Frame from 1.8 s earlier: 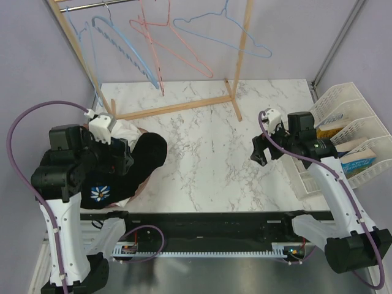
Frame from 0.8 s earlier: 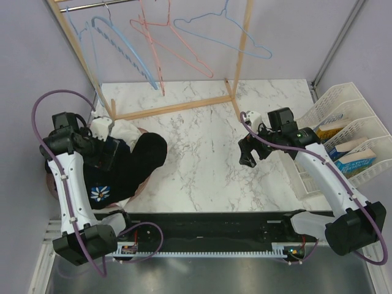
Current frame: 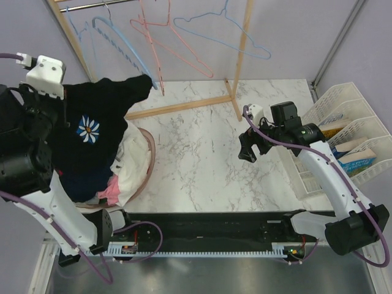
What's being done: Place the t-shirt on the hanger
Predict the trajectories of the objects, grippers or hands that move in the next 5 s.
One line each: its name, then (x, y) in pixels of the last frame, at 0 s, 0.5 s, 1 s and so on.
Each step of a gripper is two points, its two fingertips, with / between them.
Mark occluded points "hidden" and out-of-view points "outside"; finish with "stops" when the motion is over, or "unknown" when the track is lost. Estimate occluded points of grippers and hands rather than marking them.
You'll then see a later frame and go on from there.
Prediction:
black t-shirt with daisy print: (92, 124) (142, 138) (176, 156) (196, 170) (205, 180) (209, 183) (205, 172) (201, 162) (212, 172) (219, 176) (219, 178)
robot's left gripper: (65, 96)/(65, 96) (111, 98)/(111, 98) (194, 132)/(194, 132) (199, 143)/(205, 156) (174, 172)/(175, 194) (168, 179)/(166, 200) (171, 172)/(171, 172) (185, 125)/(185, 125) (232, 137)/(233, 138) (178, 153)/(185, 170) (177, 171)/(187, 177)
robot's right gripper: (239, 156)/(252, 143) (243, 145)/(257, 134) (248, 136)/(262, 129) (250, 138)/(264, 131) (233, 174)/(242, 163) (222, 180)/(226, 171) (233, 147)/(233, 147) (228, 157)/(228, 156) (255, 142)/(265, 135) (240, 148)/(247, 132) (221, 160)/(224, 149)

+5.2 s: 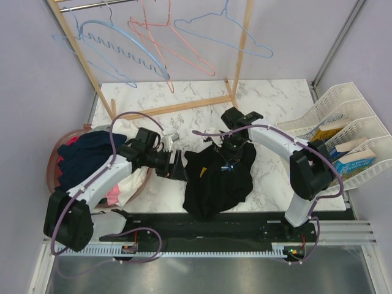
black t-shirt with daisy print: (219, 178) (221, 175) (219, 166) (212, 163) (209, 168) (208, 170) (208, 170) (209, 169) (210, 169) (210, 141) (210, 103)
robot's left gripper: (178, 178)/(188, 180) (187, 186)/(199, 188) (199, 135)/(199, 135) (175, 195)/(175, 198) (166, 175)/(170, 191) (167, 170)/(171, 190) (166, 170)/(171, 189) (167, 162)/(170, 183) (178, 160)/(175, 179) (183, 170)/(183, 170) (153, 92)/(153, 92)
robot's right gripper: (228, 165)/(228, 165) (234, 166)/(234, 166) (237, 163)/(237, 163) (245, 175)/(249, 160) (225, 150)/(227, 131) (204, 149)/(203, 137) (212, 152)/(212, 152) (236, 137)/(236, 137) (260, 157)/(260, 157) (261, 148)/(261, 148) (288, 49)/(288, 49)

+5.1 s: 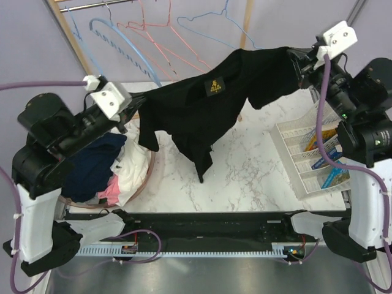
black t-shirt with daisy print: (210, 99) (211, 133) (213, 166) stops
light blue wire hanger: (225, 31) (225, 31) (225, 31) (225, 31) (226, 31) (224, 31) (225, 31) (226, 27) (226, 29) (226, 31) (231, 72)
robot's left gripper: (151, 94)/(151, 94) (170, 153)/(170, 153) (168, 172)/(168, 172) (161, 141)/(172, 161) (91, 85)/(117, 81) (107, 89)/(128, 85) (110, 89)/(131, 89) (111, 88)/(132, 89) (112, 88)/(132, 88) (111, 88)/(132, 88) (127, 100)/(145, 114)
robot's right gripper: (291, 48)/(291, 48) (258, 129)/(258, 129) (257, 154)/(257, 154) (250, 163)/(260, 144) (240, 126)/(255, 112) (241, 63)/(262, 47) (237, 44)/(257, 29) (246, 33)/(246, 33) (246, 37)/(246, 37) (247, 35)/(247, 35) (258, 74)/(258, 74)

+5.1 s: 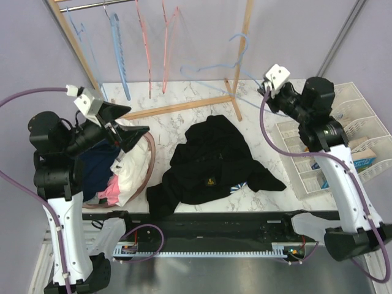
light blue wire hanger: (232, 81) (224, 152) (213, 172) (209, 171) (212, 170) (228, 169) (244, 178) (250, 178) (246, 172) (244, 172) (241, 170)
robot's left gripper: (131, 108)/(148, 126) (141, 141)/(153, 163) (172, 157)/(177, 179) (186, 177)/(186, 178) (189, 179)/(189, 179) (186, 173)/(188, 183) (183, 180)/(185, 191) (186, 177)/(187, 189) (182, 171)/(185, 183) (183, 165)/(185, 176) (186, 169)/(184, 179)
robot's right gripper: (259, 89)/(259, 89) (255, 153)/(255, 153) (238, 167)/(238, 167) (233, 170)/(234, 159) (219, 176)/(218, 162) (222, 170)/(222, 170) (250, 178)/(250, 178) (251, 177)/(251, 177) (246, 173)/(246, 173) (239, 173)/(239, 173) (236, 171)/(236, 171)

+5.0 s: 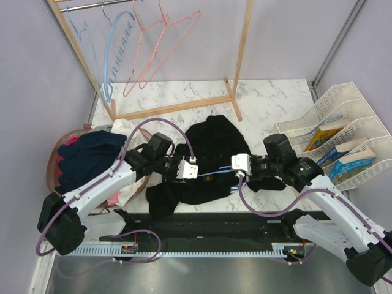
light blue wire hanger: (241, 170) (238, 170) (239, 169) (245, 165) (243, 166) (240, 165) (228, 166) (219, 168) (208, 183) (207, 189) (206, 184)
robot's left gripper: (186, 169)/(184, 179) (185, 174)/(185, 176) (192, 166)/(192, 166) (199, 161)/(199, 161) (206, 158)/(206, 159) (195, 157)/(194, 175) (204, 163)/(202, 174) (202, 171)/(202, 171) (195, 184)/(195, 184) (197, 189)/(197, 189) (195, 185)/(195, 185)
robot's right gripper: (236, 171)/(236, 171) (232, 172)/(232, 172) (229, 170)/(229, 170) (228, 166)/(228, 166) (219, 164)/(219, 164) (218, 164)/(218, 164) (215, 166)/(215, 166) (213, 171)/(215, 155) (220, 139)/(231, 120) (210, 171)/(220, 156) (218, 165)/(220, 161)

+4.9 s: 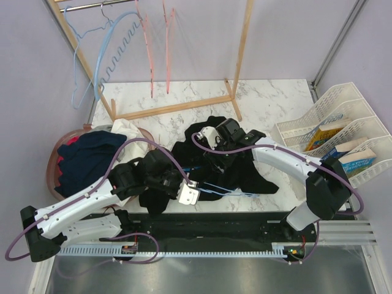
light blue wire hanger: (207, 188) (201, 170) (196, 166) (200, 184) (202, 186) (202, 185) (198, 159) (197, 153) (200, 148) (203, 144) (205, 144)
robot's left gripper: (196, 187)/(196, 187) (189, 174)/(189, 174) (183, 167)/(183, 167) (189, 185)/(189, 185) (191, 185)/(191, 185) (191, 184)/(191, 184) (181, 159)/(181, 159) (175, 154)/(175, 154) (176, 150)/(176, 150) (182, 144)/(182, 144) (190, 144)/(190, 144)
robot's right gripper: (214, 170)/(221, 160) (234, 153)/(234, 153) (239, 151)/(239, 151) (226, 168)/(235, 156) (211, 176)/(219, 159) (212, 170)/(218, 161) (234, 151)/(234, 151) (239, 154)/(239, 154) (244, 152)/(244, 152) (248, 143)/(248, 143) (234, 149)/(238, 143)

